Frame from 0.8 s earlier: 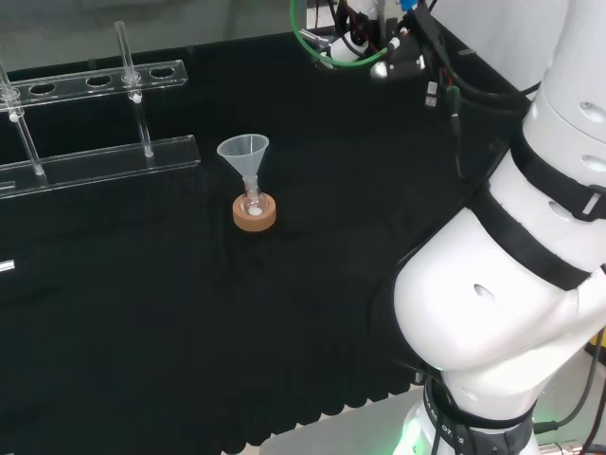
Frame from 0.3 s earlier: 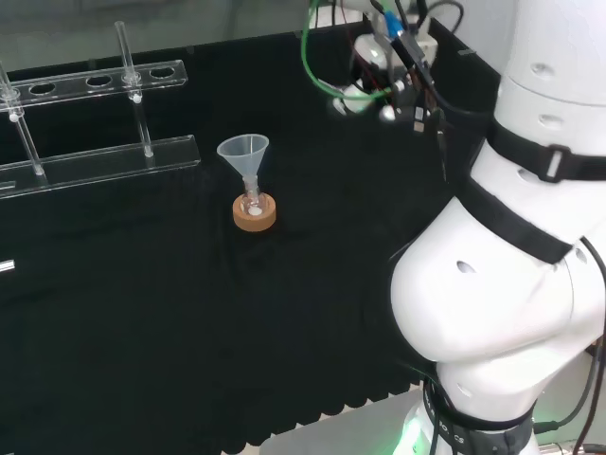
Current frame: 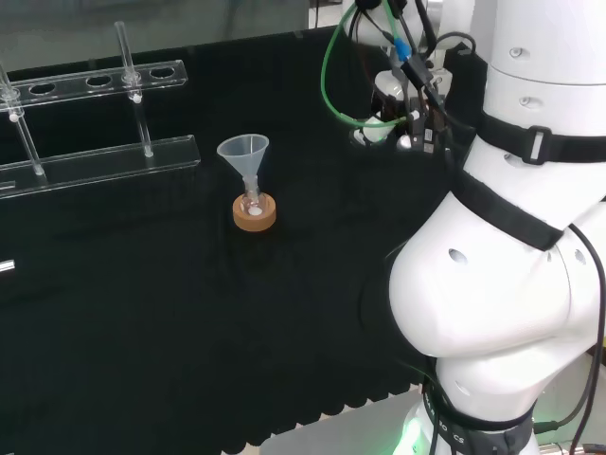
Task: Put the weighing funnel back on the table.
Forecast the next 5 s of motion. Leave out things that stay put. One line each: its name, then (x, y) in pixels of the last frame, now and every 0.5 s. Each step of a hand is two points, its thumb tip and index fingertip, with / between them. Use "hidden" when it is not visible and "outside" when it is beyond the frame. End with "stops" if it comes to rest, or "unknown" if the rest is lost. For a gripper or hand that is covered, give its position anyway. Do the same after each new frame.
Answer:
glass weighing funnel: (364, 125) (352, 149) (366, 159) (383, 166) (408, 164) (395, 169) (395, 172) stops
robot hand: (356, 136)/(369, 114) (346, 156)/(354, 136) (358, 167)/(367, 147) (373, 175)/(383, 154) (398, 174)/(409, 152) (385, 179)/(395, 157) (387, 182)/(397, 158) (377, 179)/(391, 151) (349, 155)/(371, 122) (325, 116)/(355, 72) (299, 74)/(324, 28)

